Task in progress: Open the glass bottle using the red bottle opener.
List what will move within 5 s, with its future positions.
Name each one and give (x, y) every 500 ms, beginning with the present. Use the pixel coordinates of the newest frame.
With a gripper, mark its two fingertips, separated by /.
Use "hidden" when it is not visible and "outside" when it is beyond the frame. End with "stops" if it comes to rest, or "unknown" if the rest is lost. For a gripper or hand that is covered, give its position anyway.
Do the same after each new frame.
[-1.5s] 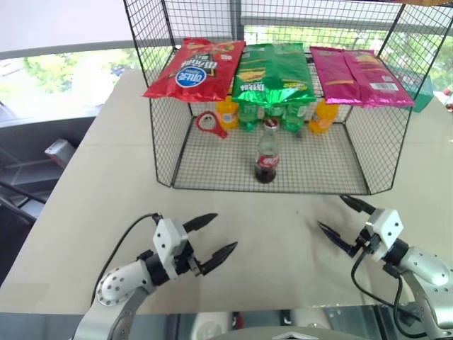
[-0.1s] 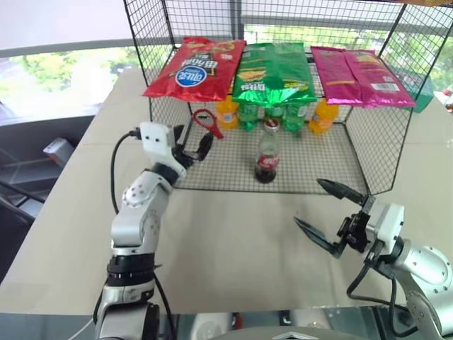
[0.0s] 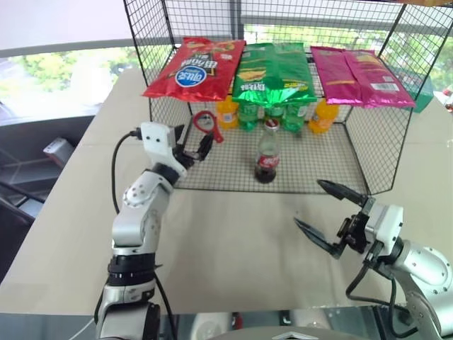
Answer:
red bottle opener: (207, 125) (211, 125) (214, 125) (226, 149) (248, 181) (258, 193) (278, 192) (304, 188) stops
glass cola bottle: (268, 154) (268, 154) (268, 154) (265, 154) (266, 154) (265, 153) (267, 153) (268, 154) (266, 161) (260, 169) (257, 199)
red bottle cap: (271, 123) (271, 123) (272, 123) (269, 123) (269, 123) (269, 123) (271, 123) (273, 123) (267, 129) (259, 135) (258, 171)
left gripper: (184, 125)/(212, 132) (196, 126)/(213, 131) (208, 128)/(213, 130) (216, 152)/(221, 154) (239, 181)/(243, 186) (249, 190)/(252, 195) (245, 170)/(256, 184) (237, 144)/(260, 168) (253, 148)/(271, 171) (265, 154)/(275, 176) (263, 178)/(275, 214)
right gripper: (316, 181)/(293, 217) (317, 184)/(294, 219) (318, 187)/(295, 220) (296, 169)/(276, 198) (263, 171)/(254, 204) (253, 194)/(248, 204) (273, 192)/(268, 200) (297, 187)/(292, 193) stops

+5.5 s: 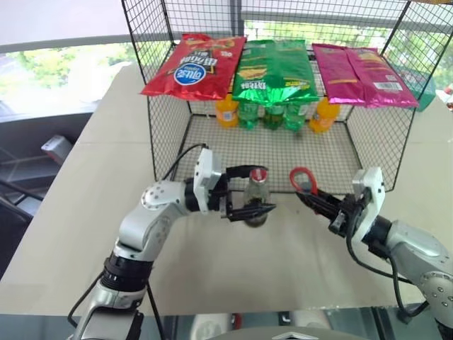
red bottle opener: (307, 188) (296, 179) (281, 177) (269, 174) (261, 175) (265, 178) (266, 176) (270, 162) (279, 162) (289, 160) (286, 159)
glass cola bottle: (256, 200) (256, 201) (254, 202) (251, 202) (246, 203) (248, 206) (248, 204) (256, 206) (265, 209) (258, 201) (254, 190)
red bottle cap: (258, 174) (257, 176) (255, 176) (249, 174) (242, 176) (246, 181) (246, 176) (257, 176) (263, 179) (256, 173) (253, 164)
left gripper: (268, 169)/(276, 205) (269, 174)/(275, 197) (266, 173)/(272, 193) (260, 171)/(267, 189) (254, 173)/(260, 191) (258, 176)/(264, 196) (257, 172)/(264, 191) (268, 174)/(274, 191) (274, 176)/(281, 194) (269, 170)/(273, 188) (266, 161)/(270, 178)
right gripper: (301, 186)/(296, 192) (290, 174)/(286, 183) (278, 168)/(274, 179) (264, 164)/(262, 176) (256, 164)/(254, 176) (259, 169)/(257, 180) (260, 166)/(256, 175) (268, 154)/(263, 162) (274, 154)/(270, 161) (285, 152)/(281, 159) (284, 149)/(280, 158)

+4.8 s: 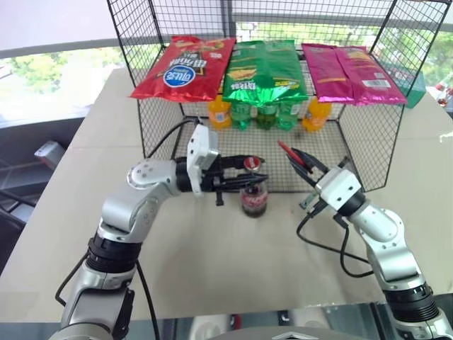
red bottle opener: (294, 157) (273, 164) (270, 167) (260, 175) (272, 166) (277, 163) (276, 163) (274, 164) (273, 165) (271, 166) (267, 168)
red bottle cap: (252, 163) (256, 166) (253, 164) (243, 172) (254, 163) (257, 161) (257, 162) (254, 163) stops
left gripper: (265, 160)/(269, 177) (267, 162)/(272, 179) (264, 160)/(269, 177) (262, 159)/(270, 188) (261, 152)/(271, 185) (258, 158)/(266, 182) (256, 165)/(262, 181) (256, 162)/(264, 187) (258, 158)/(268, 189) (260, 160)/(270, 183) (259, 162)/(267, 181)
right gripper: (291, 147)/(287, 156) (273, 152)/(270, 161) (269, 153)/(268, 164) (258, 159)/(257, 172) (270, 151)/(270, 164) (275, 149)/(274, 161) (275, 149)/(274, 162) (272, 150)/(271, 163) (271, 150)/(270, 164) (269, 151)/(269, 164) (265, 153)/(264, 167)

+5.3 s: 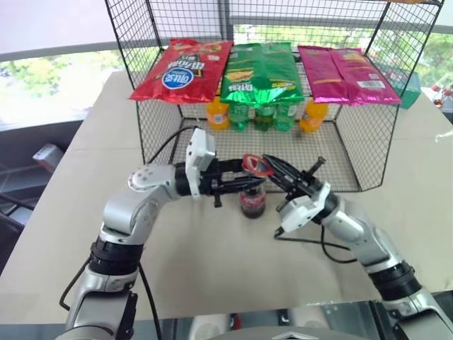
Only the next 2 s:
red bottle opener: (264, 169) (265, 162) (277, 158) (308, 199) (314, 211)
red bottle cap: (251, 165) (249, 165) (246, 185) (248, 264) hidden
left gripper: (259, 163)/(265, 180) (260, 163)/(266, 180) (263, 163)/(269, 180) (265, 164)/(269, 182) (265, 161)/(273, 191)
right gripper: (263, 154)/(262, 168) (262, 147)/(262, 161) (274, 146)/(274, 157) (308, 195)/(299, 203) (324, 198)/(302, 215)

